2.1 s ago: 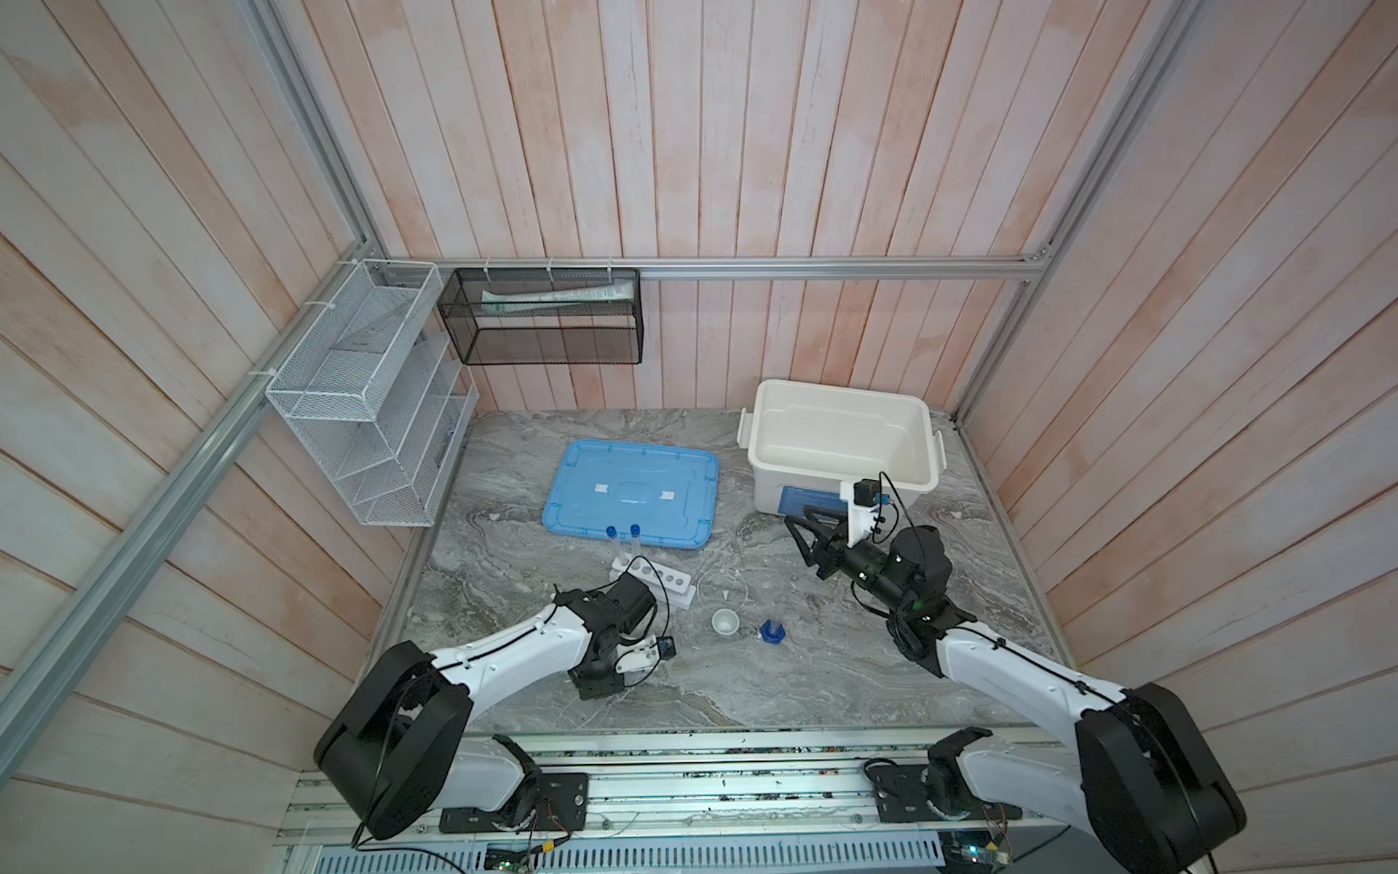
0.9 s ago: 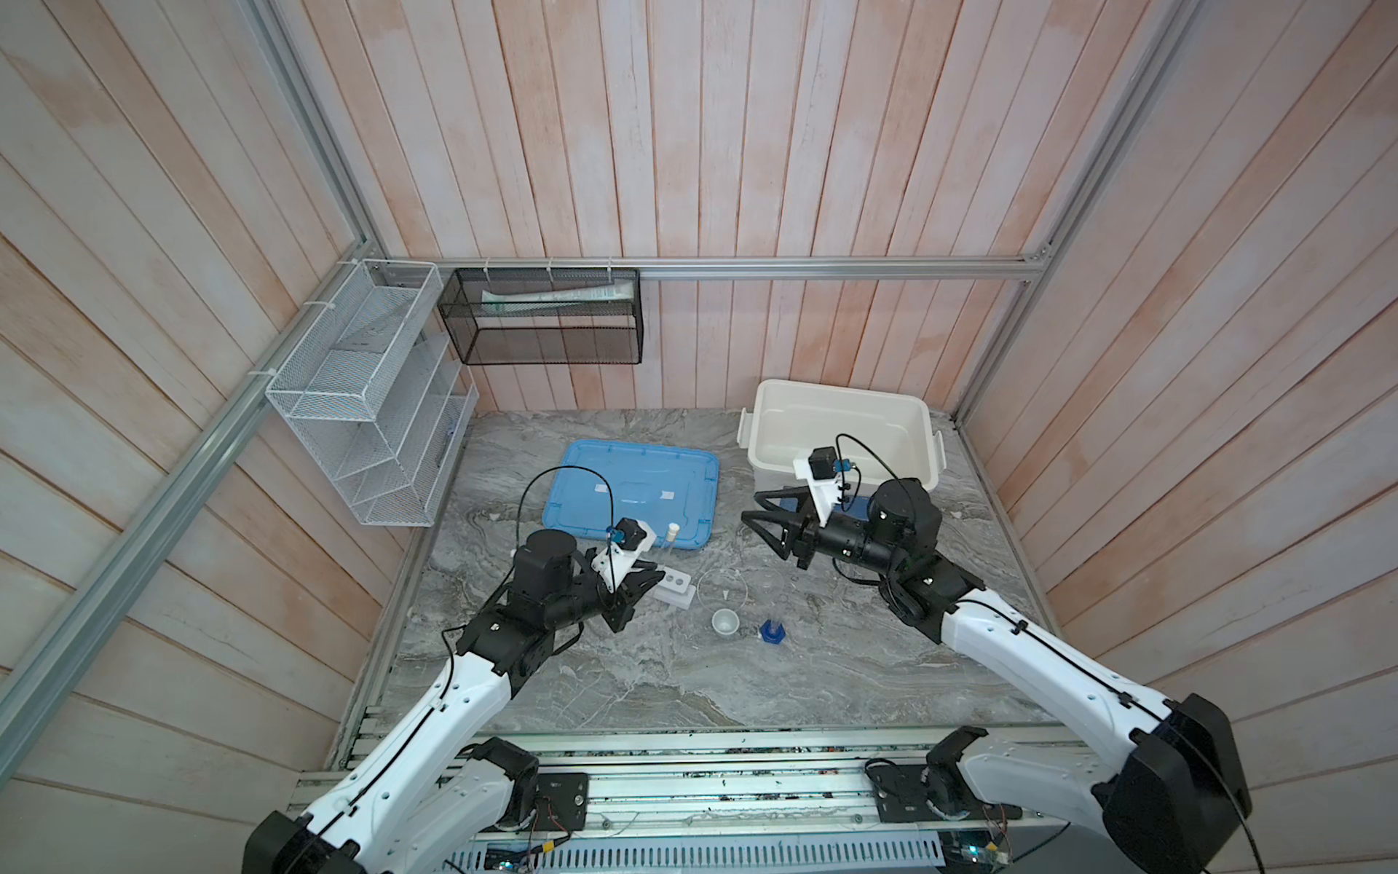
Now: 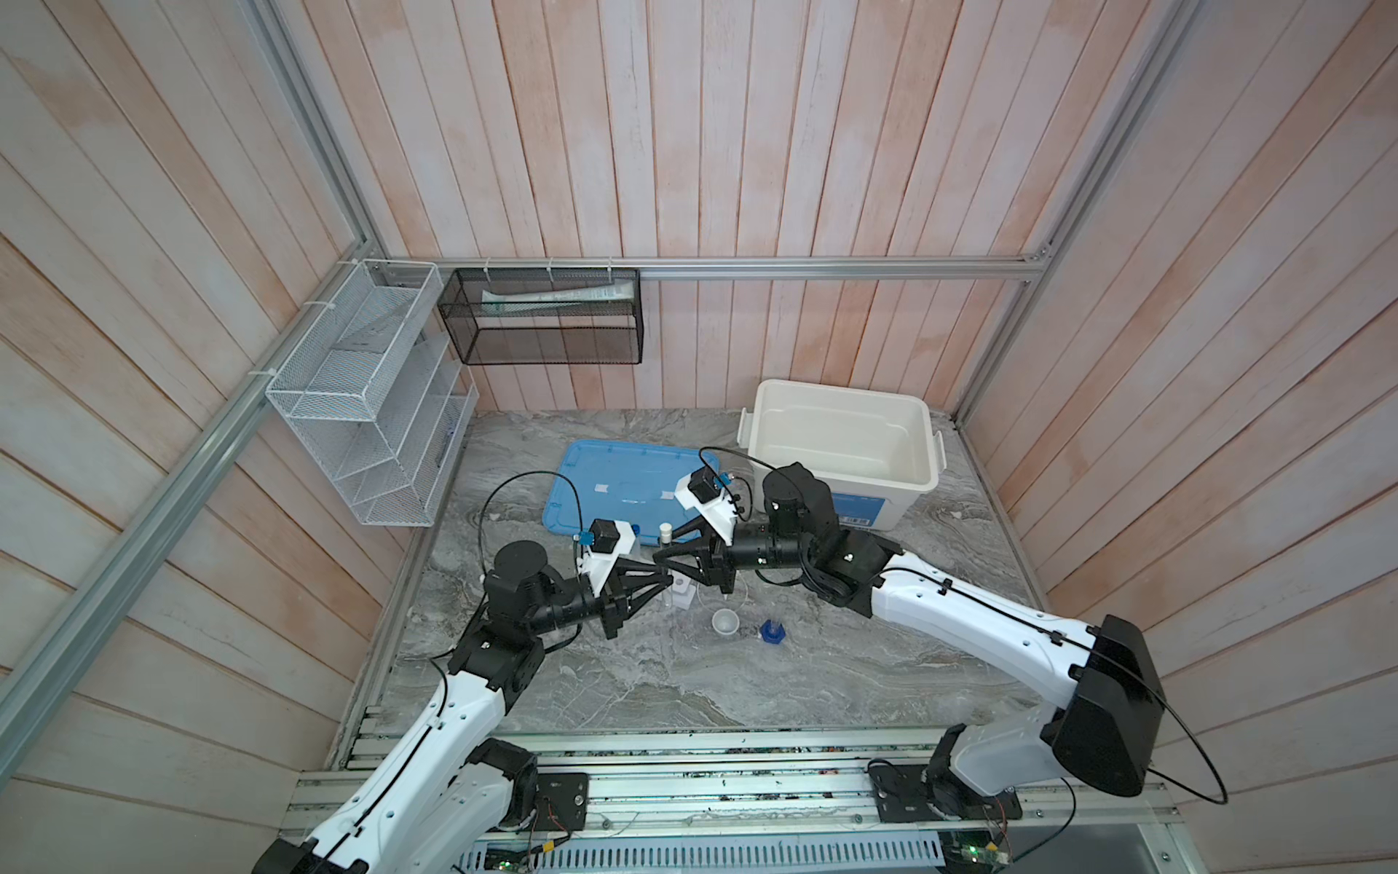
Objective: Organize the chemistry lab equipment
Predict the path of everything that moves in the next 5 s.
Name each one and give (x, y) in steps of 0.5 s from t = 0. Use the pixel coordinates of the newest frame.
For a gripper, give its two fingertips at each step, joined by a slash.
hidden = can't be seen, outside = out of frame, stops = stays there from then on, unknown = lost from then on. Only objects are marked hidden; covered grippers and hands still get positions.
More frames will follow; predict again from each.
robot's left gripper: (668, 571)/(671, 578) (661, 561)/(672, 579) (603, 520)/(635, 541) (576, 518)/(612, 533) stops
robot's right gripper: (655, 557)/(659, 543) (652, 553)/(655, 545) (662, 518)/(667, 512) (649, 520)/(655, 516) (641, 519)/(647, 514) (639, 524)/(645, 519) (636, 530)/(642, 525) (635, 535)/(641, 531) stops

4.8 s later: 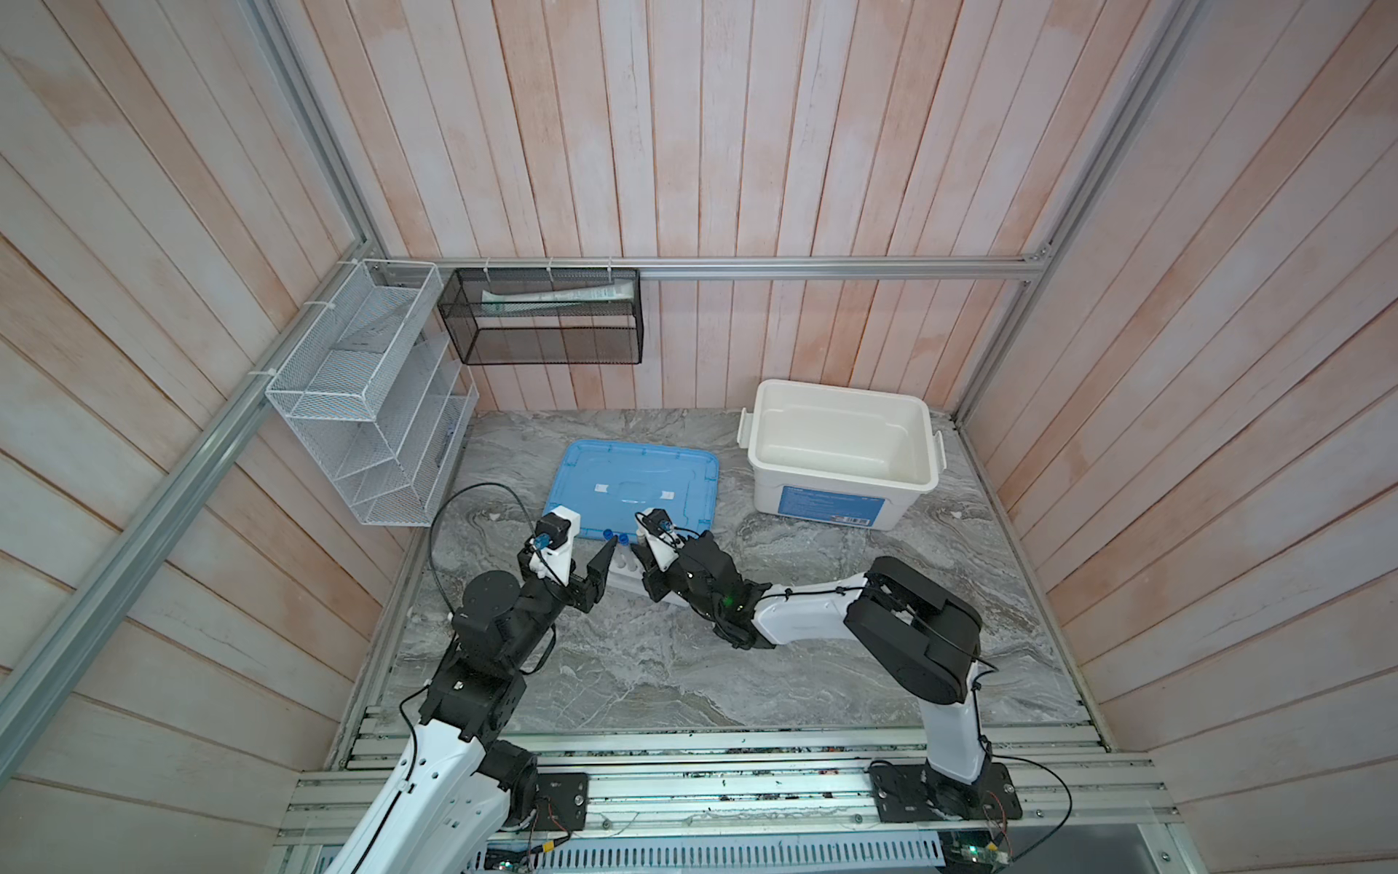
robot's left gripper: (578, 521)/(615, 538) (578, 521)/(615, 538) (578, 521)/(615, 538) (594, 524)/(627, 544) (659, 514)/(684, 545) (678, 481)/(712, 519) (668, 456)/(707, 493) (667, 471)/(705, 504) stops
robot's right gripper: (632, 545)/(638, 540) (631, 545)/(639, 539) (634, 534)/(647, 524) (666, 496)/(683, 485) (777, 494)/(801, 485) (809, 583)/(841, 575) (806, 599)/(837, 593) (793, 622)/(823, 613) (783, 607)/(805, 600) (770, 606)/(787, 599) (767, 605)/(774, 602)

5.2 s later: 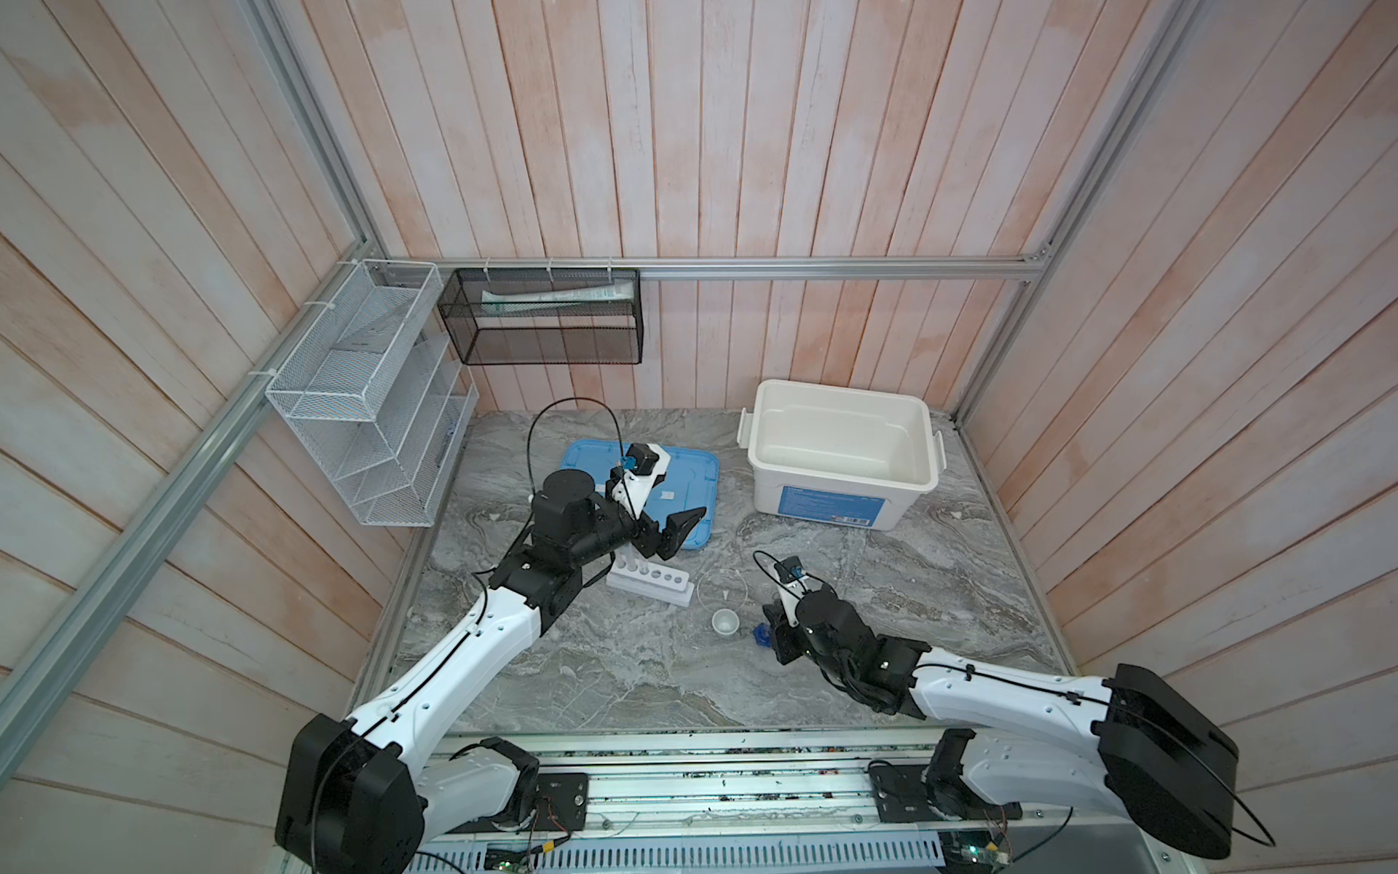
graduated cylinder with blue base: (767, 627) (791, 513) (815, 436) (790, 435) (781, 440) stops
robot's left gripper: (666, 476)/(704, 510) (664, 478)/(702, 513) (653, 476)/(693, 510) (634, 486)/(678, 515) (632, 494)/(677, 520) (633, 492)/(677, 517) (633, 492)/(677, 518) (629, 488)/(675, 516) (637, 488)/(681, 519) (658, 496)/(696, 529) (668, 504)/(704, 538)
robot's right gripper: (766, 606)/(773, 602) (795, 497)/(804, 493) (817, 398)/(825, 396) (782, 417)/(788, 415) (776, 423)/(782, 420) (770, 430)/(776, 427) (767, 431)/(780, 424) (795, 358)/(814, 348) (819, 413)/(842, 403) (781, 548)/(802, 539) (772, 584)/(790, 579)

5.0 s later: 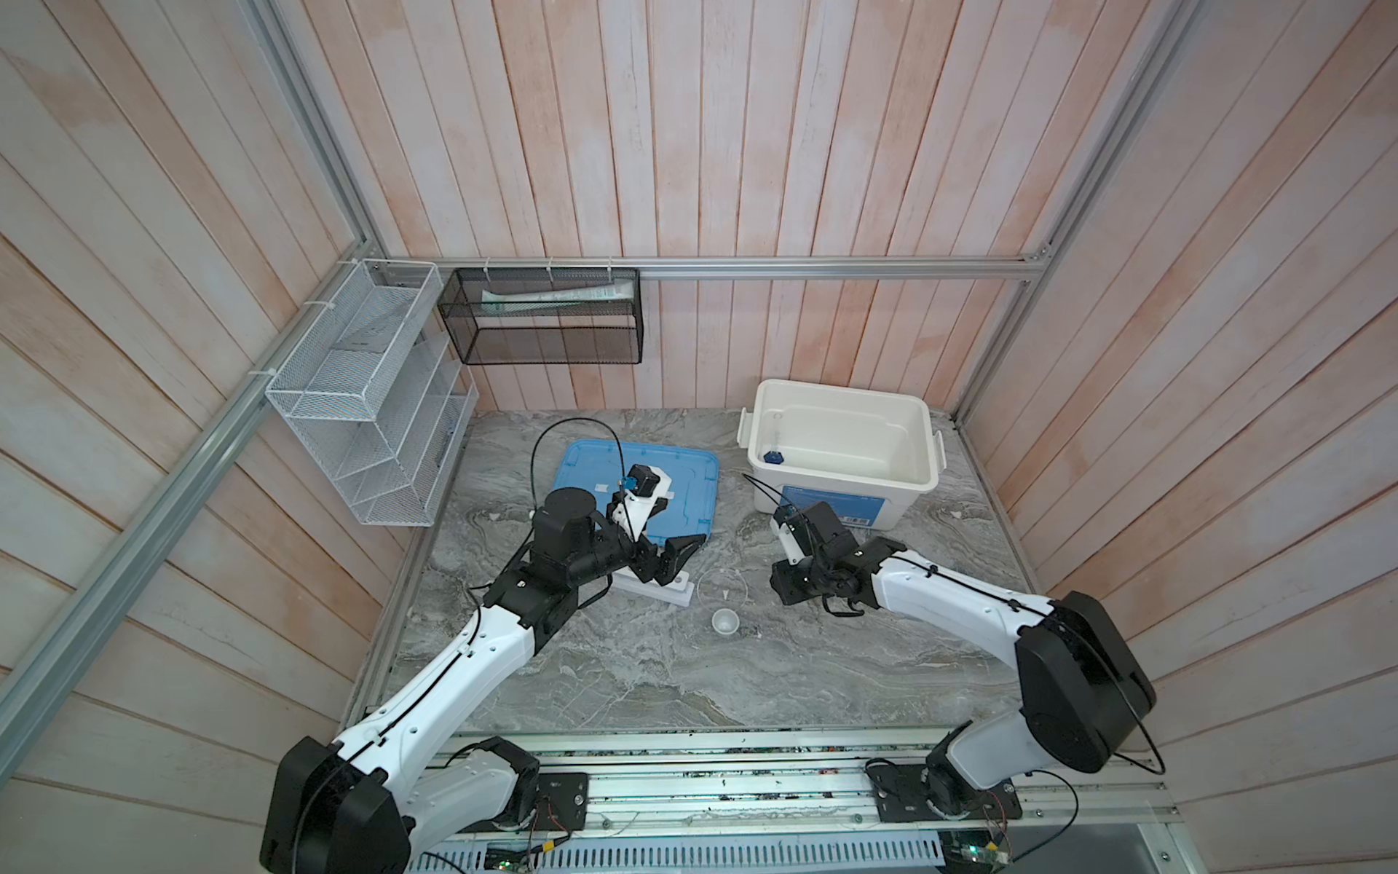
small clear glass beaker: (771, 597) (771, 597) (771, 597) (767, 599) (773, 573) (815, 494) (816, 440) (803, 439) (793, 451) (784, 461) hidden
robot's left gripper: (668, 504)/(704, 538) (669, 505)/(704, 539) (669, 505)/(704, 538) (669, 505)/(704, 539) (669, 504)/(704, 538) (666, 502)/(702, 537) (664, 506)/(703, 541) (663, 498)/(704, 528) (682, 482)/(722, 511) (694, 463)/(733, 491) (694, 465)/(733, 492)
robot's right gripper: (773, 583)/(790, 577) (769, 584)/(783, 581) (769, 578)/(778, 576) (767, 581)/(772, 579) (775, 569)/(776, 568) (829, 450)/(832, 449) (826, 402)/(828, 402) (799, 443)/(799, 443) (793, 453)/(793, 453) (788, 467)/(789, 467) (783, 464)/(789, 462)

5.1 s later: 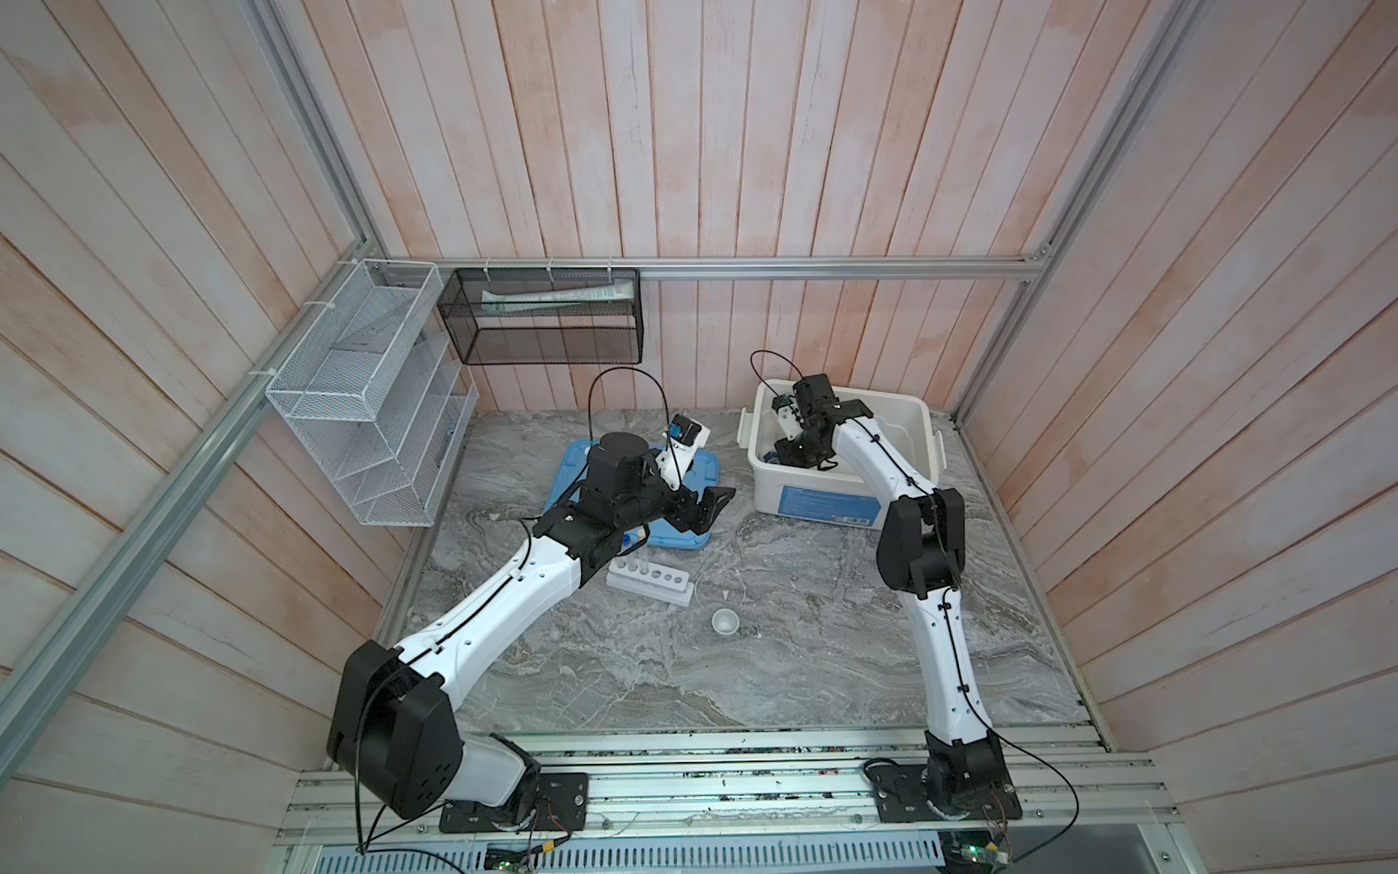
clear petri dish: (736, 583) (736, 583) (736, 583) (736, 583) (736, 583) (736, 583) (736, 583) (741, 583) (761, 583) (764, 583) (779, 542)
robot's left gripper: (694, 465)/(733, 492) (692, 464)/(732, 493) (692, 460)/(731, 492) (672, 451)/(708, 480) (659, 464)/(695, 490) (658, 466)/(695, 491) (658, 468)/(695, 493) (659, 470)/(695, 494) (664, 465)/(700, 489) stops
robot's right gripper: (782, 464)/(790, 461) (790, 433)/(806, 427) (824, 399)/(845, 392) (759, 542)/(778, 535) (743, 576)/(758, 572) (737, 583)/(749, 579) (736, 581)/(743, 578) (746, 581)/(747, 580) (785, 582)/(788, 581) (787, 584)/(789, 584) (792, 559)/(793, 558)

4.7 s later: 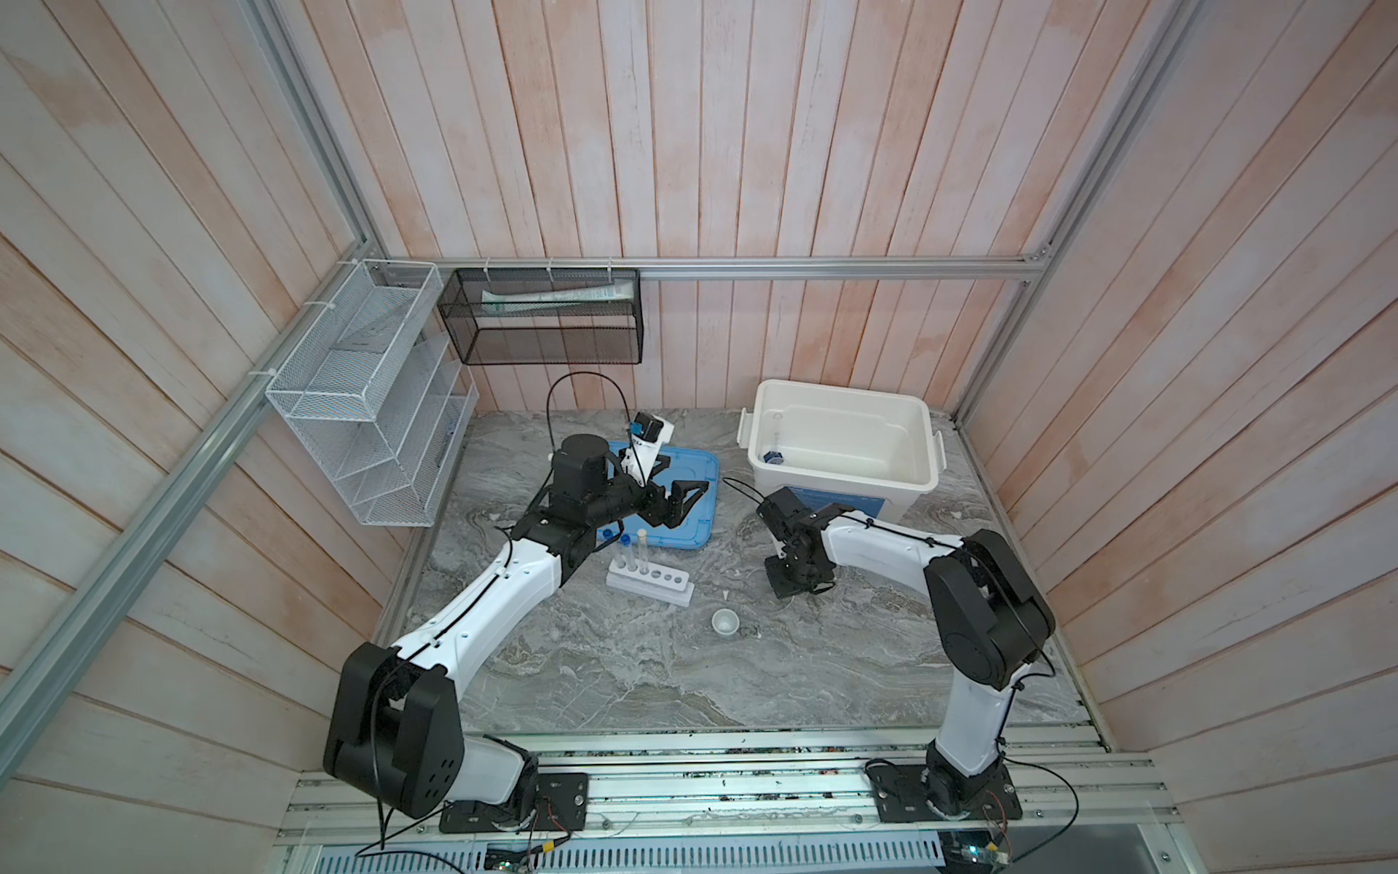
clear petri dish: (765, 583) (788, 514) (832, 437) (825, 435) (818, 440) (814, 440) (814, 443) (815, 448) stops
robot's right gripper: (790, 585)/(791, 585) (804, 514)/(805, 514) (859, 432)/(860, 432) (852, 428)/(853, 428) (840, 438)/(840, 438) (835, 434)/(835, 434) (836, 437)/(837, 437) (839, 445)/(839, 445) (838, 448)/(839, 448) (837, 454)/(838, 454) (836, 460)/(838, 460)

